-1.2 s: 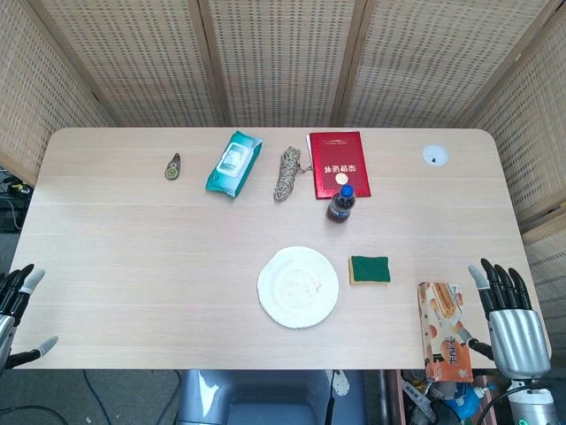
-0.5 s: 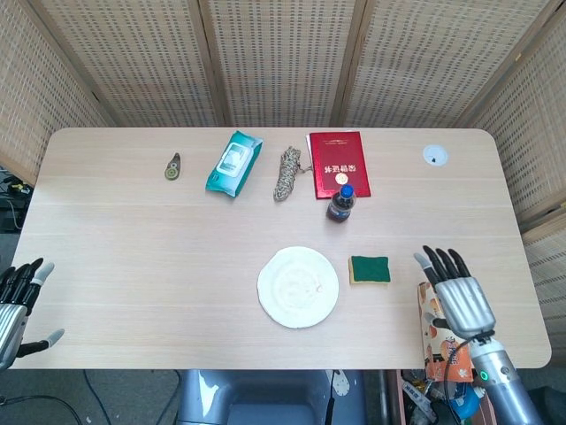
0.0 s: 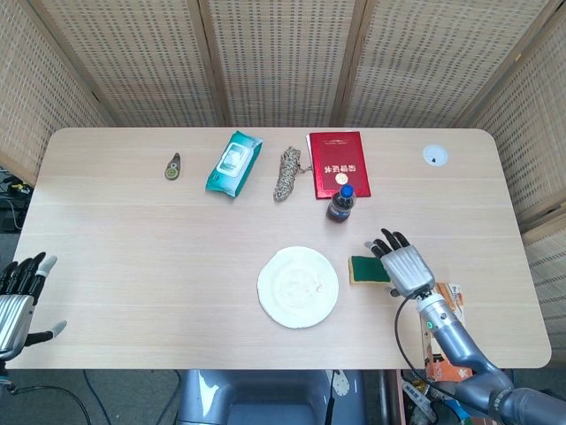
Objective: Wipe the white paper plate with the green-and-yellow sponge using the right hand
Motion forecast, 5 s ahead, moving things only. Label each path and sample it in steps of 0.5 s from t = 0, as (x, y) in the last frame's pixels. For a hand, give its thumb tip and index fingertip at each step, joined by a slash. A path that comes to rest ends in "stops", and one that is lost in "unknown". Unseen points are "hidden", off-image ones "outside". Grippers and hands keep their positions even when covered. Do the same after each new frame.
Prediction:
green-and-yellow sponge: (370, 270) (370, 270) (367, 270) (343, 272) (310, 287) (300, 291) (302, 290) (306, 291) (305, 284) (308, 281) (312, 285)
right robot hand: (392, 293)/(366, 243) (371, 288)/(349, 247) (367, 286)/(348, 252) (344, 289)/(325, 255) (312, 303)/(292, 270) (301, 306)/(280, 276) (303, 305)/(284, 275) (306, 306)/(288, 278) (305, 300)/(287, 270) (308, 297)/(291, 267) (312, 300)/(296, 271)

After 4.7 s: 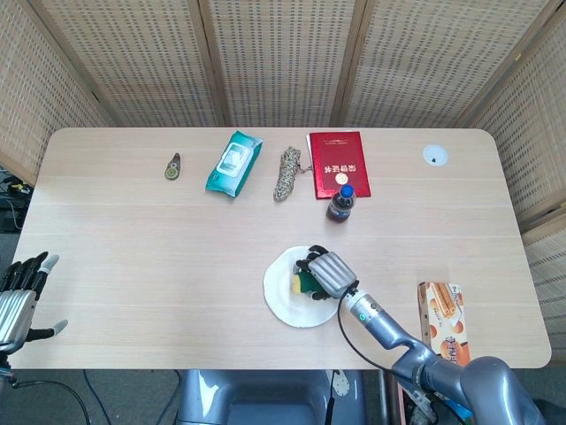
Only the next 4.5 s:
green-and-yellow sponge: (311, 282) (312, 287) (312, 283) (317, 276) (317, 282) (317, 286) (317, 276) (338, 259) (355, 252) (357, 251)
right robot hand: (311, 297)/(294, 268) (313, 302)/(296, 274) (312, 298)/(296, 269) (315, 292)/(300, 261) (317, 298)/(302, 267) (317, 302)/(304, 272) (316, 292)/(301, 262) (336, 275)/(322, 245) (358, 273)/(343, 228) (388, 278)/(378, 221)

